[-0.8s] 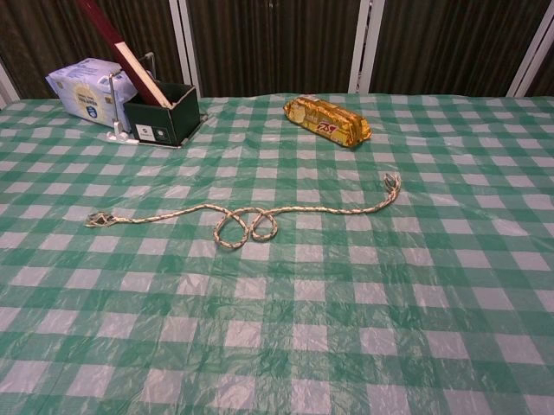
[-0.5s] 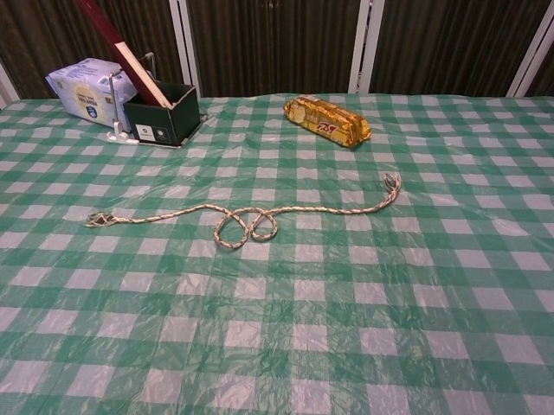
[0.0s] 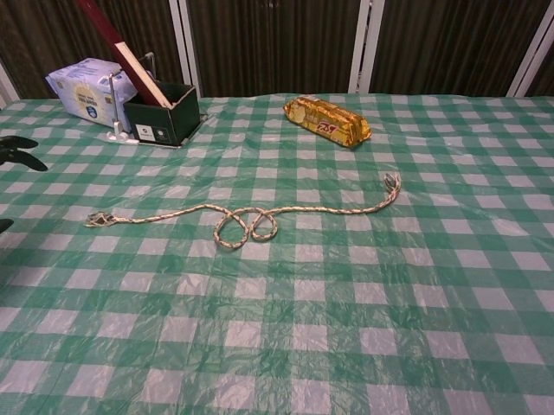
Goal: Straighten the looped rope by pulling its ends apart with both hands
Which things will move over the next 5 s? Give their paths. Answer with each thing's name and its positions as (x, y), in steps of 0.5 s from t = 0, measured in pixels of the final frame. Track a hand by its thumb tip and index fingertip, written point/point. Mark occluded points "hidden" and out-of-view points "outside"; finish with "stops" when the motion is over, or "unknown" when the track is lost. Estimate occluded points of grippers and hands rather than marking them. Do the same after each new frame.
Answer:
braided beige rope: (254, 215) (254, 215) (254, 215) (253, 216) (252, 216) (250, 216) (248, 215) (244, 214) stops
left robot hand: (12, 221)/(46, 169) (68, 218)/(89, 188) (102, 220)/(114, 203) (109, 224)/(116, 214) (108, 227)/(110, 219) (104, 223)/(104, 217) (95, 219)/(95, 214) (86, 214)/(86, 209) (81, 213)/(81, 208) stops
right robot hand: outside outside outside outside outside outside (493, 236)/(426, 162) (444, 219)/(402, 174) (405, 207)/(386, 186) (393, 206)/(382, 193) (389, 205)/(383, 197)

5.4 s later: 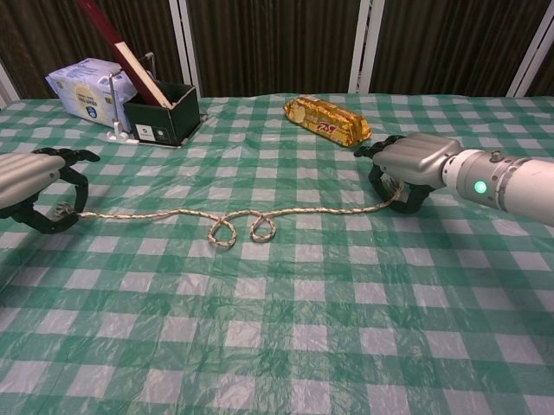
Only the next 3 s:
braided beige rope: (241, 214) (250, 207) (270, 190) (289, 188) (297, 214) (299, 231) (299, 232)
left robot hand: (77, 217)/(77, 212) (60, 202)/(59, 197) (26, 194)/(26, 189) (11, 197)/(12, 192) (25, 215)/(32, 207) (16, 220)/(33, 190) (0, 207)/(17, 150)
right robot hand: (390, 204)/(388, 199) (427, 180)/(424, 175) outside outside outside outside outside

